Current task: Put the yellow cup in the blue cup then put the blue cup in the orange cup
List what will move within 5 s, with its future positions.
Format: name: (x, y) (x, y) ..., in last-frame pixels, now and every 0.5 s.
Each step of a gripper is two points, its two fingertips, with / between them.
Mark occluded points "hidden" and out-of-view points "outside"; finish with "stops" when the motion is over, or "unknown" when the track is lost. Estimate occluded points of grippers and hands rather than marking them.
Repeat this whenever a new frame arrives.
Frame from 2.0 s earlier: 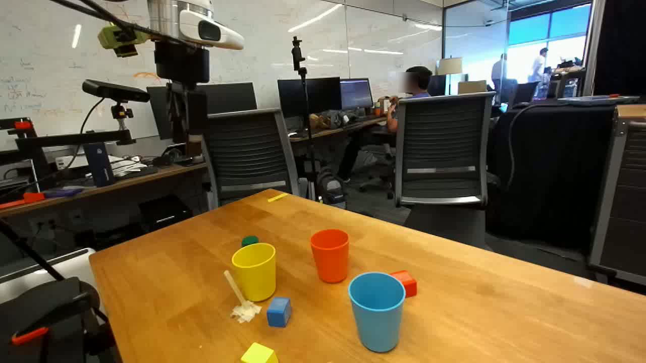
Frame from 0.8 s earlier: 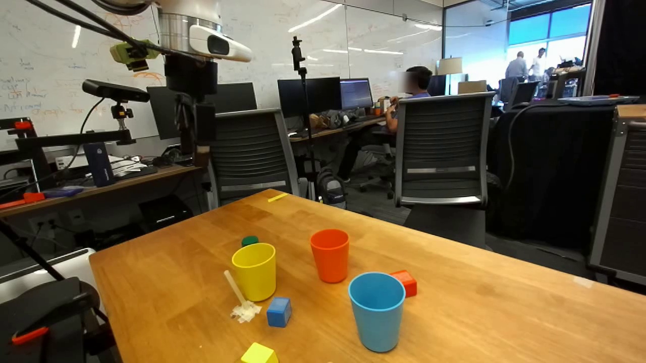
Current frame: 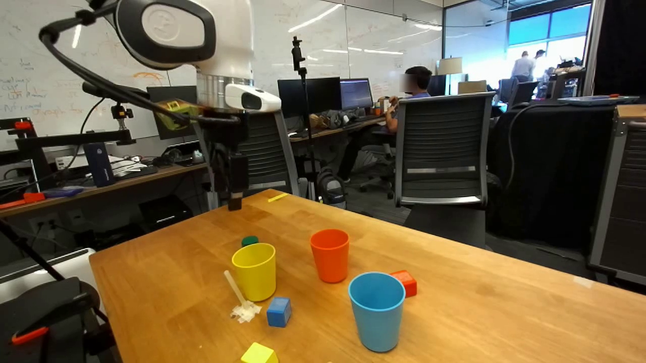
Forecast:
yellow cup: (254, 271) (254, 271) (254, 271) (253, 270) (252, 269) (262, 267) (270, 237) (285, 213) (309, 219) (334, 237) (358, 255)
gripper: (235, 208)/(221, 192) (251, 236)/(236, 217) (253, 256)/(238, 236) (251, 265)/(242, 251) (249, 260)/(248, 258) (256, 257)/(255, 256) (266, 229)/(265, 227) (282, 200)/(282, 199) (312, 204)/(312, 202) (355, 220)/(355, 218) (369, 242)/(369, 240)

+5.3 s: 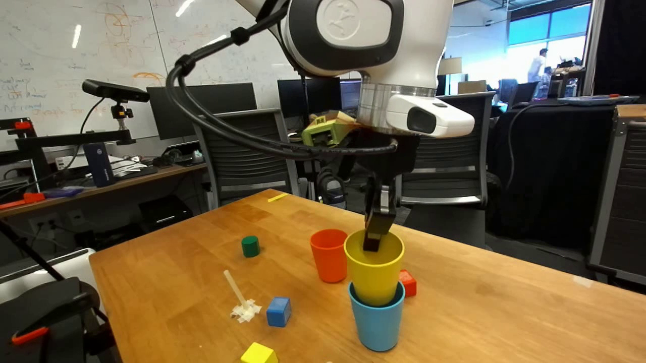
yellow cup: (374, 266) (375, 275) (376, 290) (376, 292) (376, 292) (376, 293) (371, 292) (366, 279) (364, 254) (362, 228) (345, 181)
blue cup: (378, 311) (377, 310) (376, 310) (376, 310) (376, 310) (376, 310) (372, 310) (367, 296) (365, 270) (363, 244) (346, 195)
gripper: (371, 251)/(370, 249) (370, 258)/(370, 256) (374, 262)/(370, 242) (374, 257)/(368, 228) (370, 267)/(364, 236) (363, 299)/(358, 265) (362, 304)/(359, 284) (362, 295)/(362, 292) (363, 292)/(363, 289) (360, 243)/(359, 241) (343, 187)/(342, 185)

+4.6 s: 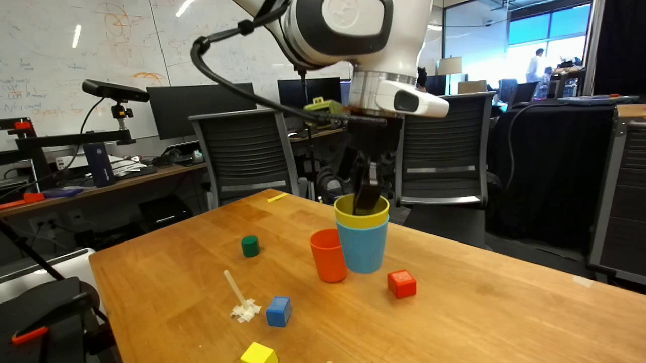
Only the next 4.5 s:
yellow cup: (361, 223) (341, 181) (325, 183) (322, 196) (323, 204) (323, 207) (326, 208) (330, 219) (329, 233) (328, 237)
blue cup: (362, 239) (342, 194) (326, 195) (323, 208) (324, 217) (324, 219) (327, 220) (329, 230) (329, 244) (329, 248)
gripper: (358, 228)/(357, 226) (338, 184)/(338, 182) (322, 187)/(321, 185) (319, 203)/(319, 201) (319, 215)/(318, 213) (321, 210)/(320, 208) (324, 211)/(323, 210) (324, 219)/(323, 218) (327, 224)/(321, 215) (330, 217)/(319, 201)

